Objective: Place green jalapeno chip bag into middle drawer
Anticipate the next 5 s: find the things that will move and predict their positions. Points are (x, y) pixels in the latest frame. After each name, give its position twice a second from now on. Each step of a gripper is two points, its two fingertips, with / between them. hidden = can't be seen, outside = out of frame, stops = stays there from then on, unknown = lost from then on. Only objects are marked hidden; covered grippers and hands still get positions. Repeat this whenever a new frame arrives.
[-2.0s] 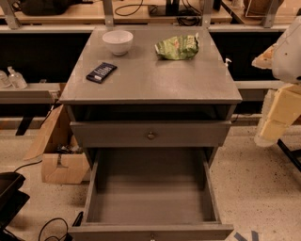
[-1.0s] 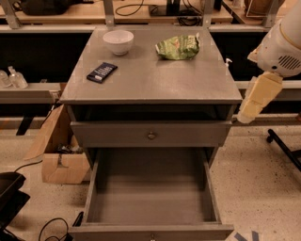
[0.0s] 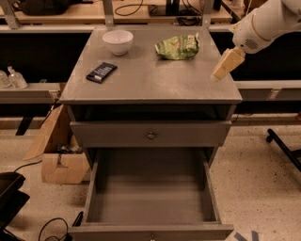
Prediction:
robot gripper: (214, 78)/(230, 29) (213, 77)/(229, 27) (208, 73)/(226, 25) (200, 68)/(220, 24) (195, 64)/(217, 24) (191, 62)/(214, 25) (185, 61)/(209, 27) (179, 62)/(203, 30) (176, 62)/(198, 33) (176, 60)/(195, 36) (180, 55)/(191, 39)

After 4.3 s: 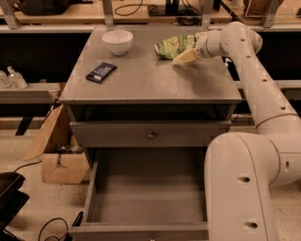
green jalapeno chip bag: (177, 48) (178, 47) (179, 46) (179, 45) (179, 45) (179, 44) (182, 44) (195, 23) (204, 17) (186, 52) (167, 87)
robot gripper: (175, 62)/(196, 35) (178, 57)/(192, 38) (182, 51)/(189, 41) (184, 48)/(187, 43) (184, 47)/(186, 42) (185, 43)/(187, 39) (189, 41)/(191, 37) (206, 18)/(208, 14) (218, 11)/(220, 6) (200, 46)/(203, 41) (182, 80)/(185, 75)

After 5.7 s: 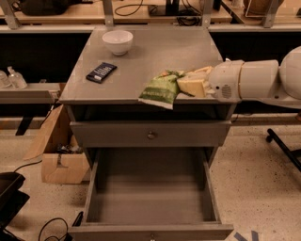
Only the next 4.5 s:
green jalapeno chip bag: (163, 89) (170, 118) (178, 147) (182, 167) (182, 171) (178, 175) (168, 179) (167, 179) (173, 193) (179, 206)
robot gripper: (178, 82)/(181, 77) (185, 111)/(187, 106) (192, 140)/(194, 135) (196, 161)/(198, 156) (194, 167)/(196, 161) (190, 172)/(192, 167) (179, 177)/(182, 171) (179, 177)/(181, 171) (176, 181)/(182, 170) (173, 186)/(183, 169)

